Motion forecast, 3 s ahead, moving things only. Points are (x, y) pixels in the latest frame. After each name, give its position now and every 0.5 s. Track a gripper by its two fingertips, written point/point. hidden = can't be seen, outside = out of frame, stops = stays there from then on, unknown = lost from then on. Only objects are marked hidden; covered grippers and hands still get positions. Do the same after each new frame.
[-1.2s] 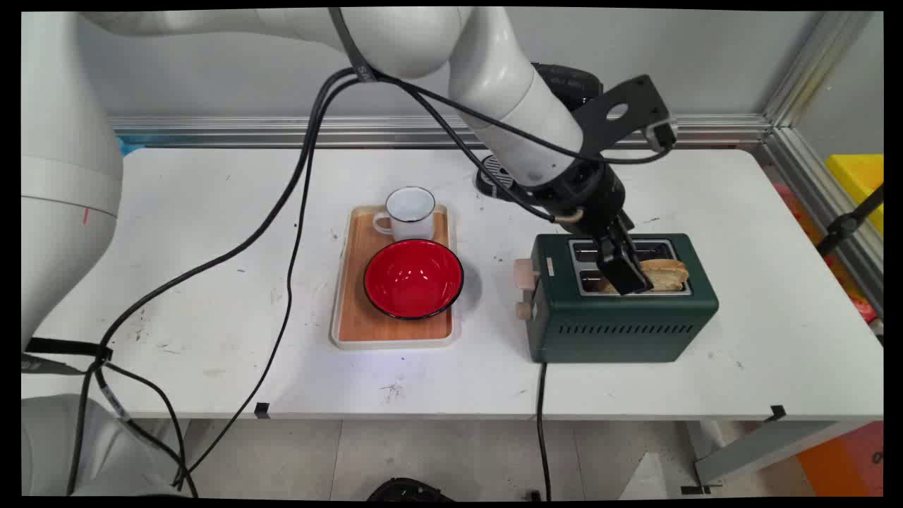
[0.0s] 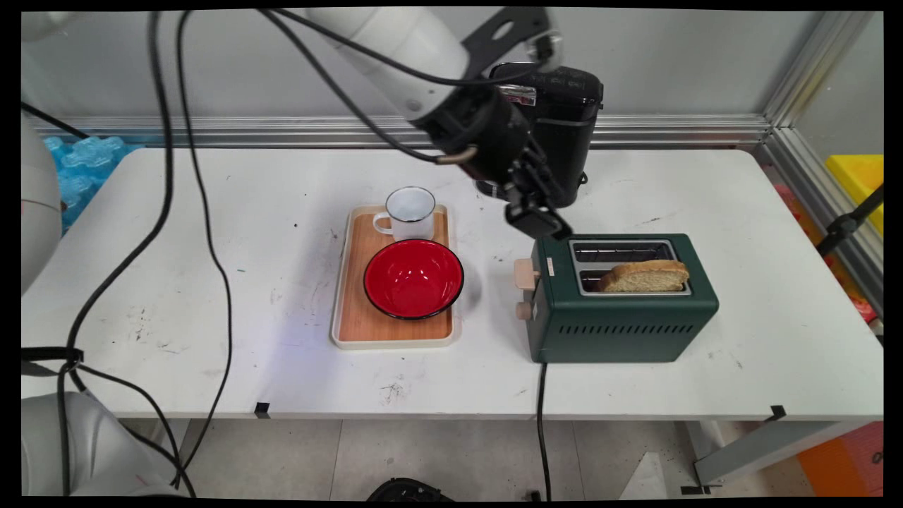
beige toaster lever: (523, 272) (523, 272) (523, 272) (523, 273) (523, 277) (523, 288) (523, 299)
black robot gripper: (562, 240)/(556, 227) (535, 245)/(532, 235) (509, 250)/(508, 243) (520, 262)/(519, 255) (528, 273)/(527, 266) (529, 284)/(527, 277) (522, 293)/(522, 286)

